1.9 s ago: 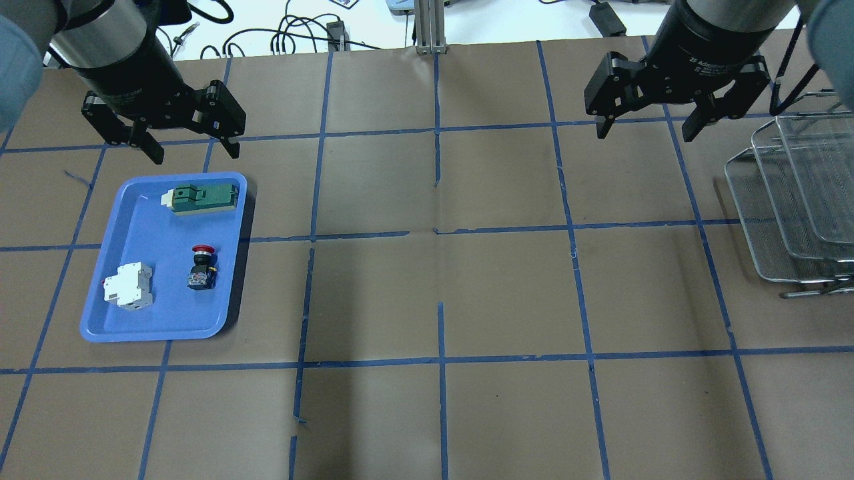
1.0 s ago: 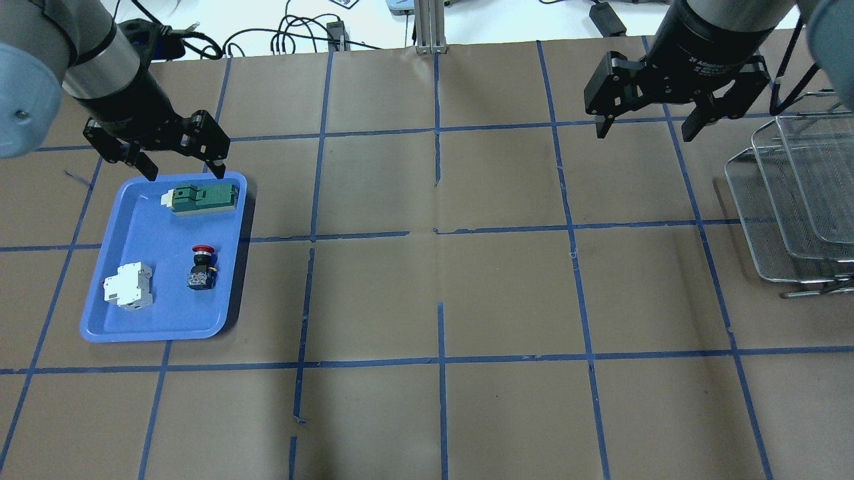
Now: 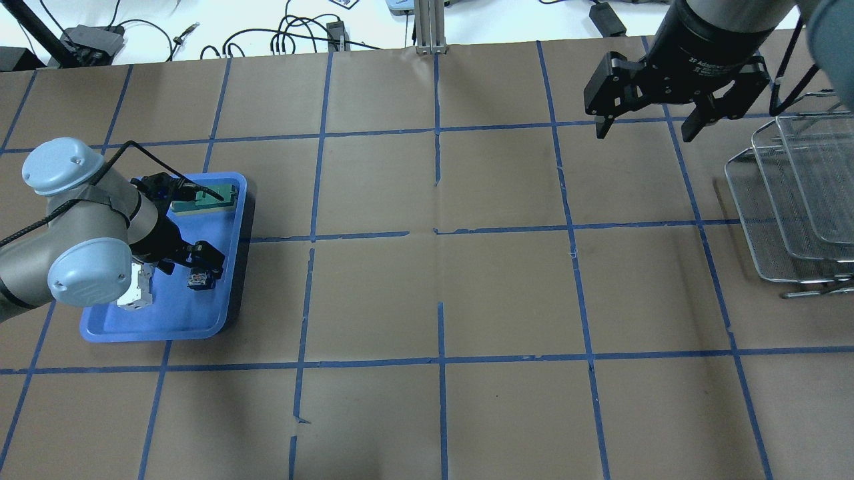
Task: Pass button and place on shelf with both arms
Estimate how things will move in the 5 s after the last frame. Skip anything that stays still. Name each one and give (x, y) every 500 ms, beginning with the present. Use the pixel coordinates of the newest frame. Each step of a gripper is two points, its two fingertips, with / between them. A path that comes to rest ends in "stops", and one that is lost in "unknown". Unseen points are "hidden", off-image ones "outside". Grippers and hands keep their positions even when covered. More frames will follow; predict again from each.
red-capped black push button: (201, 267) (201, 267) (201, 267) (201, 267) (204, 268) (198, 253) (248, 217) (359, 197) (452, 195) (467, 178) (473, 165)
robot's left gripper: (173, 269)/(218, 273) (177, 271)/(220, 273) (177, 276)/(219, 278) (185, 283)/(219, 284) (195, 289)/(215, 290) (191, 276)/(210, 276) (245, 244)/(260, 236) (368, 220)/(379, 202) (467, 225)/(477, 205) (486, 206)/(493, 190) (491, 179)/(492, 160)
robot's right gripper: (604, 131)/(684, 135) (604, 131)/(684, 134) (604, 131)/(684, 135) (605, 131)/(684, 135) (605, 131)/(684, 135) (605, 131)/(685, 135) (605, 131)/(685, 135) (605, 131)/(684, 135) (605, 131)/(684, 135) (614, 128)/(693, 132) (672, 108)/(744, 118)

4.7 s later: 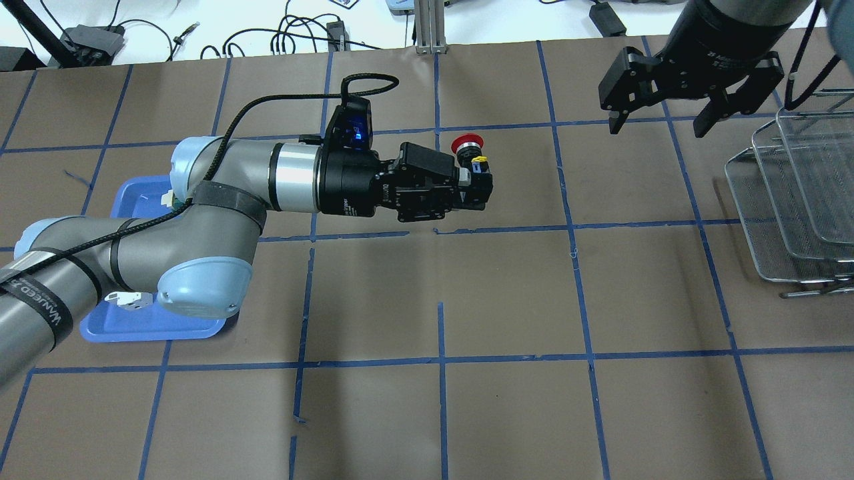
red-capped black push button: (474, 171) (473, 160) (473, 149) (472, 144) (472, 144) (472, 144) (472, 144) (472, 140) (472, 134) (536, 135) (632, 139)
robot's left gripper: (489, 194)/(493, 177) (491, 173)/(490, 153) (491, 171)/(490, 151) (493, 173)/(491, 153) (493, 173)/(492, 153) (493, 173)/(492, 153) (493, 173)/(492, 153) (493, 173)/(492, 152) (488, 181)/(485, 143) (458, 156)/(456, 101) (380, 142)/(384, 89)
robot's right gripper: (636, 121)/(714, 124) (675, 97)/(738, 118) (582, 96)/(628, 131) (495, 84)/(536, 118) (480, 77)/(518, 112) (457, 102)/(496, 133) (451, 114)/(487, 143) (453, 120)/(470, 136) (452, 116)/(470, 132) (469, 104)/(487, 120) (547, 109)/(571, 116)

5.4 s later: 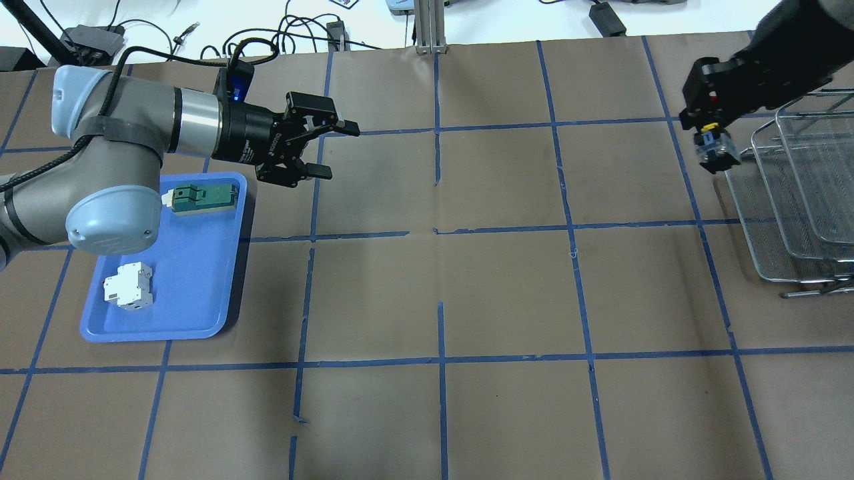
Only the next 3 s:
red-capped black push button: (711, 141) (762, 145) hidden hidden (851, 180) stops
robot's left gripper: (333, 172)/(358, 133) (246, 191)/(295, 166) (181, 157)/(250, 142) (175, 162)/(246, 152) (166, 141)/(237, 134) stops
robot's right gripper: (690, 122)/(721, 120) outside outside outside outside (848, 150)/outside (718, 126)/(795, 129)

